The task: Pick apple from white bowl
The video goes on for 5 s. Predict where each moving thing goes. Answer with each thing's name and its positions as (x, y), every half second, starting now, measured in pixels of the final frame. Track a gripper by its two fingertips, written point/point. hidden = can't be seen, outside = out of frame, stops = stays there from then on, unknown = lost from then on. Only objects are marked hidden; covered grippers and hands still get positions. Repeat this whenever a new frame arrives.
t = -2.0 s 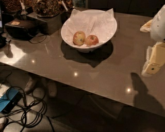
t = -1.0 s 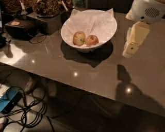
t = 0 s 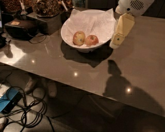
robot gripper: (114, 47)/(115, 31) (108, 42)/(110, 27) (104, 37)/(106, 23) (102, 31)/(104, 19) (97, 33)/(100, 21) (95, 35)/(98, 23) (92, 38)/(95, 25) (91, 39)/(94, 26) (90, 40)/(93, 27) (91, 40)/(94, 28) (92, 40)/(94, 29)

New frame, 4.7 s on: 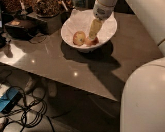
robot gripper: (91, 40)/(94, 28) (92, 41)/(94, 29) (93, 41)/(95, 30) (93, 42)/(95, 31) (92, 44)/(94, 32) (91, 44)/(93, 33) (91, 46)/(93, 35) (90, 47)/(93, 36) (91, 47)/(93, 36) (90, 48)/(93, 37) (90, 48)/(92, 38)

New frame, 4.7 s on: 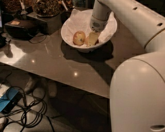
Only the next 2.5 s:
red apple: (92, 41) (92, 41) (92, 41) (91, 40) (90, 38) (87, 31)
robot gripper: (90, 48)/(93, 37) (90, 47)/(92, 38) (90, 47)/(92, 39) (90, 47)/(92, 39) (89, 45)/(90, 37) (86, 39)/(88, 31)

